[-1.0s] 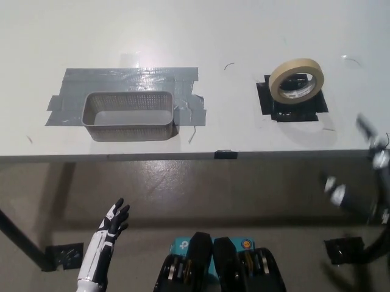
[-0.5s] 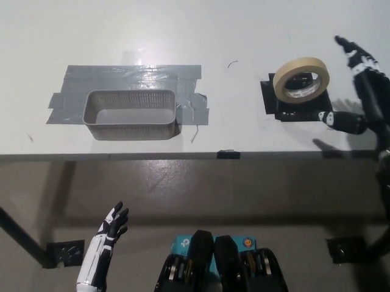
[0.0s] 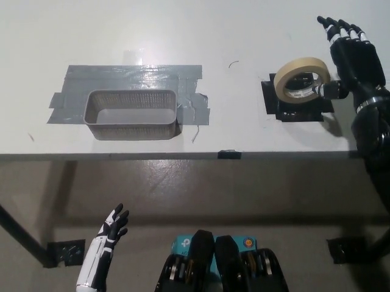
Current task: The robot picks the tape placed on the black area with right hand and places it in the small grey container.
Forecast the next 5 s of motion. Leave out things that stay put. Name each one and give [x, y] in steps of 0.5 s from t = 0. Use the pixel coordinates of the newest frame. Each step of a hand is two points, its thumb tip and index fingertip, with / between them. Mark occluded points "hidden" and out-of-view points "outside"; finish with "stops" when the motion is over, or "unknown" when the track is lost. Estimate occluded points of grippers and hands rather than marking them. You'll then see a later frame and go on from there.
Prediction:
beige masking tape roll: [300, 80] [300, 80] [300, 80] [300, 80] [297, 78] [288, 61] [277, 24] [211, 13] [148, 42] [134, 70] [141, 102]
left robot hand: [118, 222]/[121, 204] [119, 223]/[123, 206] [121, 224]/[126, 207] [122, 224]/[128, 207] [123, 223]/[129, 205] [122, 222]/[128, 204] [120, 221]/[125, 203] [122, 221]/[128, 203] [132, 218]/[140, 200] [142, 213]/[151, 193] [144, 210]/[151, 189]
right robot hand: [313, 89]/[319, 18] [311, 90]/[316, 22] [300, 87]/[305, 20] [298, 86]/[302, 23] [299, 81]/[300, 39] [289, 52]/[287, 37] [279, 16]/[282, 11] [212, 4]/[209, 0] [146, 36]/[136, 6] [133, 65]/[119, 27] [139, 102]/[124, 81]

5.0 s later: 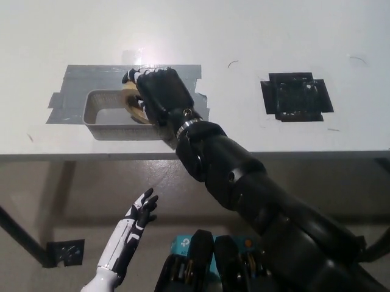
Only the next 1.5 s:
left robot hand: [144, 210]/[151, 189] [146, 210]/[151, 189] [144, 211]/[151, 192] [144, 216]/[150, 198]
right robot hand: [139, 102]/[124, 81] [143, 114]/[132, 69] [166, 80]/[171, 20] [217, 120]/[240, 54]

